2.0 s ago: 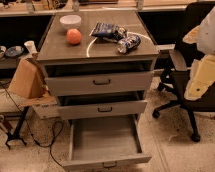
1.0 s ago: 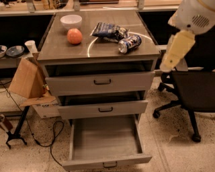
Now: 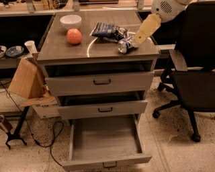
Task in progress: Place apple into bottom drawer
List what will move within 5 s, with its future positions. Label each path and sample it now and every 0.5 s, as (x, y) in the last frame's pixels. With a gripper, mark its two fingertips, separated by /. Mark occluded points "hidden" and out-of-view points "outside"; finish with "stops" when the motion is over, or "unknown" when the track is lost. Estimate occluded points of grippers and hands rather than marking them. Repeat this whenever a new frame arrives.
robot gripper: (135, 45)/(135, 42) (124, 45)/(124, 41) (95, 39)/(97, 37) (67, 33)/(71, 30) (58, 27)/(62, 26) (49, 25)/(54, 24) (43, 27)/(49, 26) (45, 31)/(51, 29) (55, 35)/(61, 32) (56, 35)/(62, 32) (56, 36)/(64, 33)

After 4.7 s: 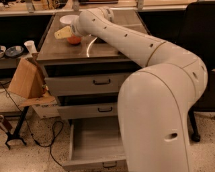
red apple: (74, 37) (71, 37) (68, 38) (65, 37) (65, 37) (68, 38) (77, 42) (86, 49) (95, 65) (97, 88) (96, 103)
robot gripper: (56, 35)/(62, 32) (55, 37)/(64, 33) (55, 39)/(66, 34) (54, 39)/(67, 34) (54, 39)/(67, 34) (57, 40)/(70, 36) (66, 45)/(77, 40) (75, 52)/(86, 47) (85, 68)/(96, 63) (88, 90)/(99, 86) (87, 103)/(98, 102)

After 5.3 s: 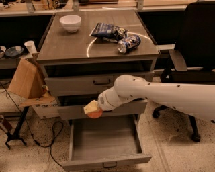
red apple: (94, 110) (94, 113) (96, 120) (99, 129) (100, 136) (99, 141) (97, 145) (98, 143) (99, 142) stops
robot gripper: (85, 110)/(96, 110) (86, 113)/(97, 114) (89, 120)/(100, 122) (92, 128)/(104, 132) (94, 134)/(106, 140) (93, 138)/(104, 145) (92, 142)/(103, 149) (93, 140)/(104, 148) (94, 139)/(105, 147) stops

